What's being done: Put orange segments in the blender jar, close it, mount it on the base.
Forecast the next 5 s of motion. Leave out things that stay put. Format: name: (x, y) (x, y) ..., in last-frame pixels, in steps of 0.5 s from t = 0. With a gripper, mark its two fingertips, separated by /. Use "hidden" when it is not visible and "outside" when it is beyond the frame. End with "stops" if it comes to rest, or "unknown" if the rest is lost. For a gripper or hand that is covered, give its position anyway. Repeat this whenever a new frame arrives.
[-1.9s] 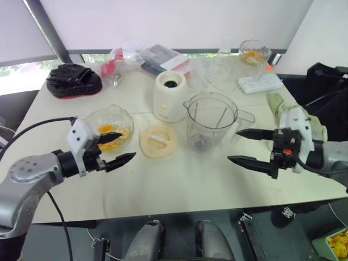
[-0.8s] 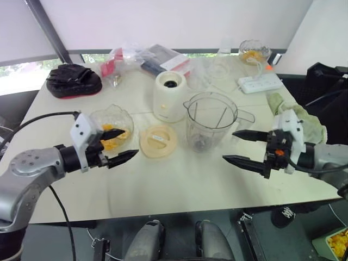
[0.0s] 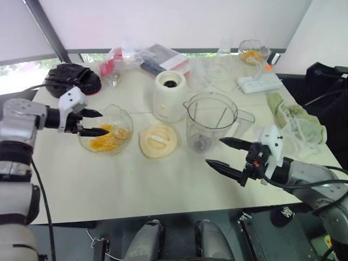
orange segment: (122, 134) (119, 135) (119, 135) (119, 135) (119, 135) (126, 130) (174, 108) (222, 87) (224, 106) (209, 134) (208, 141)
left gripper: (103, 115)/(109, 132) (113, 125)/(117, 143) (116, 128)/(120, 143) (116, 130)/(120, 141) (116, 133)/(119, 139) (124, 129)/(127, 133) (171, 108)/(174, 114) (218, 88)/(221, 95) (221, 79)/(226, 92) (208, 60)/(216, 82) (164, 111)/(175, 132)
right gripper: (219, 139)/(206, 160) (222, 142)/(207, 161) (223, 142)/(208, 162) (223, 144)/(208, 163) (223, 145)/(207, 164) (223, 145)/(207, 164) (225, 148)/(208, 166) (227, 150)/(210, 167) (230, 150)/(211, 167) (230, 149)/(211, 166) (253, 148)/(230, 160)

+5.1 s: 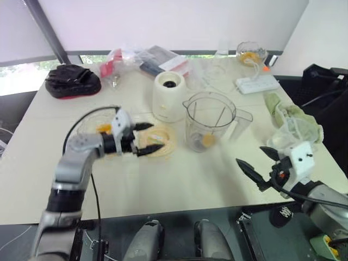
translucent measuring cup: (294, 137) (295, 138) (295, 138) (295, 138) (293, 137) (291, 137) (291, 137) (293, 137) (299, 137) (303, 138) (296, 129)
left gripper: (154, 125)/(165, 145) (161, 144)/(173, 165) (162, 147)/(175, 168) (162, 147)/(175, 169) (162, 149)/(175, 170) (162, 149)/(176, 171) (162, 148)/(176, 170) stops
right gripper: (259, 147)/(235, 158) (309, 145)/(285, 146) (329, 148)/(309, 151) (331, 147)/(312, 151) (328, 143)/(311, 148) (324, 140)/(308, 145) (318, 139)/(307, 143) (315, 139)/(309, 142) (317, 138)/(312, 141) (318, 138)/(314, 141) (309, 132)/(304, 135)

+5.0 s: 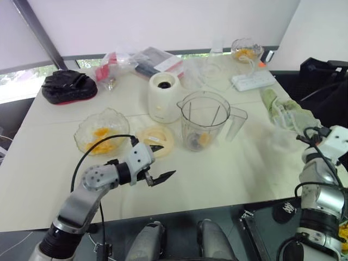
translucent measuring cup: (296, 129) (283, 91) (271, 58) (253, 64) (241, 74) (237, 82) (237, 83) (236, 86) (238, 88) (256, 96) (277, 105)
left gripper: (164, 147)/(176, 171) (164, 138)/(178, 158) (164, 135)/(178, 156) (164, 135)/(177, 155) (164, 135)/(177, 156) (164, 136)/(177, 157) (164, 138)/(177, 158) (164, 139)/(177, 159) (165, 139)/(177, 159) (165, 140)/(177, 161) (164, 141)/(177, 163)
right gripper: (309, 132)/(304, 135) (302, 93)/(297, 96) (300, 51)/(295, 55) (284, 46)/(279, 51) (269, 57)/(265, 61) (263, 59)/(259, 65) (262, 60)/(258, 66) (259, 63)/(256, 68) (261, 64)/(257, 70) (277, 81)/(273, 86) (297, 103)/(292, 106)

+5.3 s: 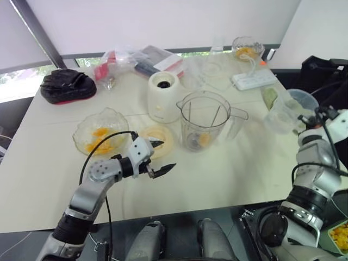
orange segment: (204, 140) (203, 140) (203, 140) (203, 140) (203, 140) (203, 140) (203, 140) (203, 140) (203, 140) (203, 141) (207, 130)
translucent measuring cup: (290, 111) (287, 127) stops
clear blender jar: (205, 121) (203, 121) (203, 121) (203, 121) (203, 121) (203, 121) (203, 121) (203, 121) (203, 121) (203, 122) (207, 110)
right gripper: (309, 116)/(304, 119) (300, 132)/(295, 134) (303, 132)/(294, 134) (315, 135)/(298, 141) (280, 138)/(264, 141) (247, 134)/(234, 136) (240, 128)/(224, 130) (239, 123)/(220, 126) (235, 121)/(222, 123) (230, 121)/(225, 122) (234, 108)/(230, 109)

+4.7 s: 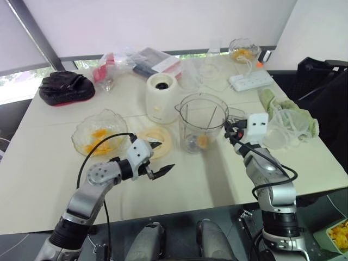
orange segment: (202, 141) (209, 123) (212, 93) (204, 117) (194, 132) (186, 144) (196, 136) (197, 135) (198, 136) (202, 138) (186, 140)
translucent measuring cup: (284, 128) (284, 128) (285, 127) (285, 126) (287, 127) (281, 125) stops
clear blender jar: (203, 123) (209, 102) (211, 70) (203, 98) (191, 115) (184, 126) (192, 117) (193, 116) (194, 117) (198, 117) (182, 121)
pale yellow blender lid: (153, 142) (152, 142) (152, 142) (152, 142) (152, 142) (147, 144) (147, 144) (145, 147) (144, 150) (151, 123) (129, 98)
left gripper: (162, 143)/(175, 164) (158, 138)/(172, 158) (156, 136)/(170, 156) (148, 134)/(160, 154) (139, 122)/(142, 145) (146, 135)/(140, 155) (152, 135)/(148, 154) (151, 140)/(148, 151) (151, 143)/(151, 148) (158, 117)/(158, 123) (136, 91)/(136, 98)
right gripper: (230, 121)/(226, 122) (237, 100)/(232, 101) (242, 63)/(237, 65) (231, 91)/(226, 93) (219, 106)/(214, 108) (212, 118)/(207, 120) (220, 111)/(215, 114) (220, 111)/(215, 113) (221, 112)/(216, 114) (227, 116)/(222, 117) (210, 119)/(205, 120)

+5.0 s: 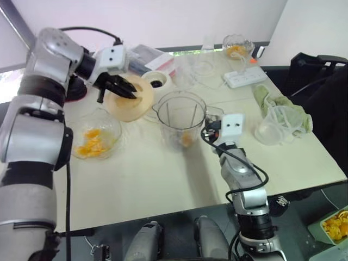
translucent measuring cup: (279, 125) (278, 125) (276, 125) (278, 126) (278, 126) (278, 126) (278, 130) (280, 132) (278, 130) (281, 130) (282, 129)
pale yellow blender lid: (129, 98) (144, 91) (169, 96) (183, 103) (178, 113) (176, 116) (179, 117) (181, 115) (178, 116) (179, 115) (179, 113)
left gripper: (136, 91)/(136, 98) (151, 84)/(150, 91) (178, 91)/(177, 98) (192, 99)/(191, 106) (187, 107)/(185, 114) (185, 111)/(183, 118) (189, 113)/(186, 120) (189, 108)/(190, 114) (180, 107)/(182, 118) (173, 87)/(183, 103) (132, 83)/(150, 91)

